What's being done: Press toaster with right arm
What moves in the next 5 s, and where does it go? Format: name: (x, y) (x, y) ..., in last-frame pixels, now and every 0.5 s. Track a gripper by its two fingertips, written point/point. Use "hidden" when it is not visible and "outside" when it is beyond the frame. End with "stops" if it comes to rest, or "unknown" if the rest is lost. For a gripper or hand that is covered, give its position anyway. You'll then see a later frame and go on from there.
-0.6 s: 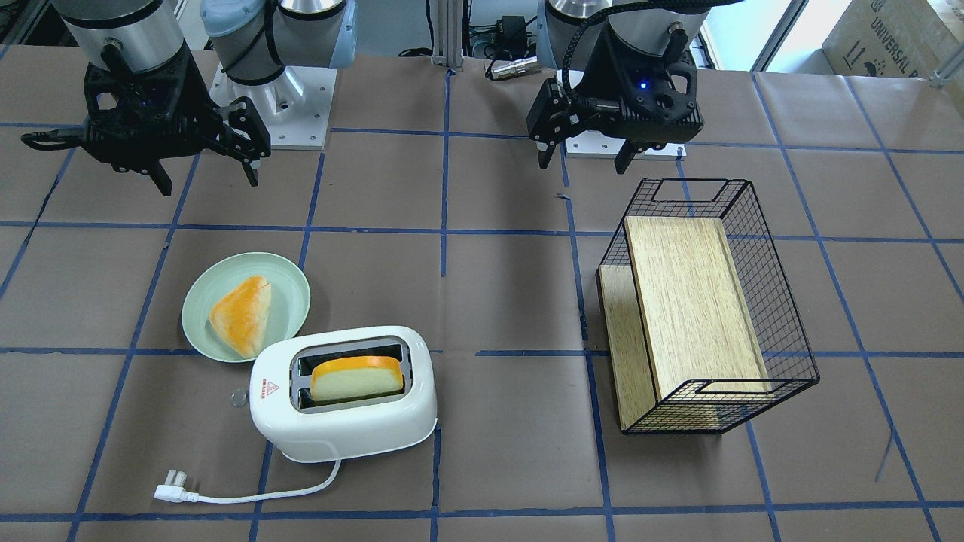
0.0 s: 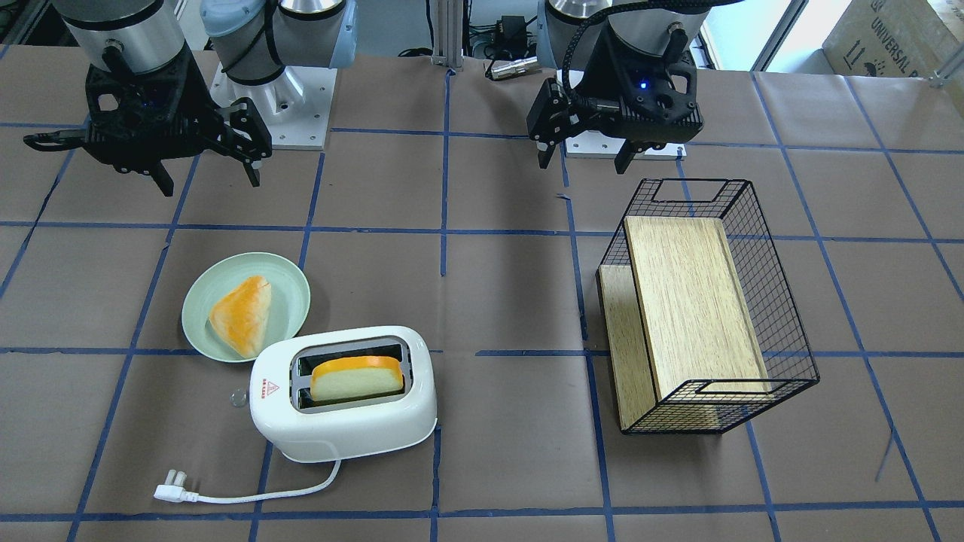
left gripper: (169, 196)/(256, 187) (182, 265)/(244, 238) (195, 331)/(232, 288) (198, 357)/(233, 326) (201, 383)/(233, 363) (208, 401)/(235, 387) (218, 412)/(238, 399) (218, 415)/(238, 403) stops

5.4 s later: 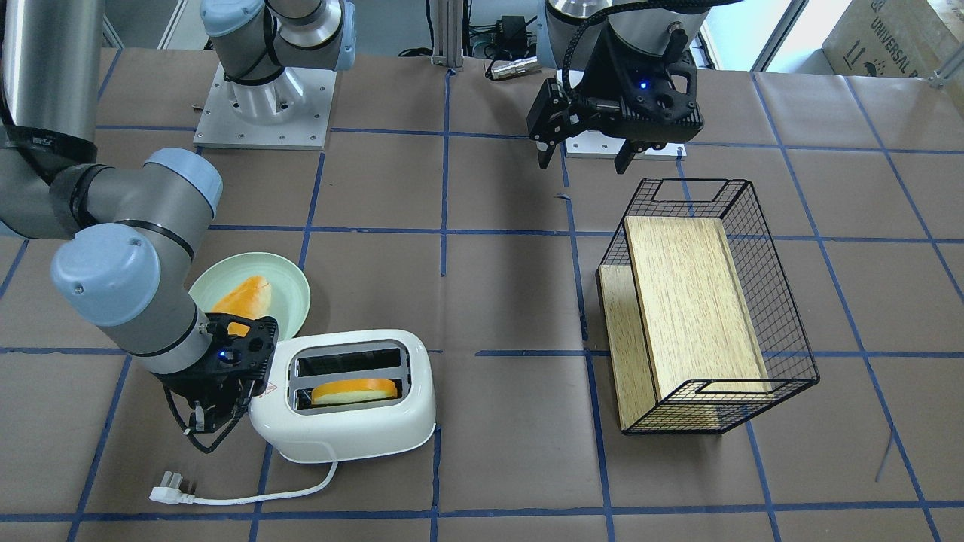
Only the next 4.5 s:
left gripper: (220, 422)/(239, 411) (221, 422)/(241, 411) (221, 422)/(241, 411) (209, 399)/(235, 368) (190, 336)/(234, 297) (165, 224)/(242, 201) (168, 181)/(252, 172) (177, 170)/(259, 169) stops

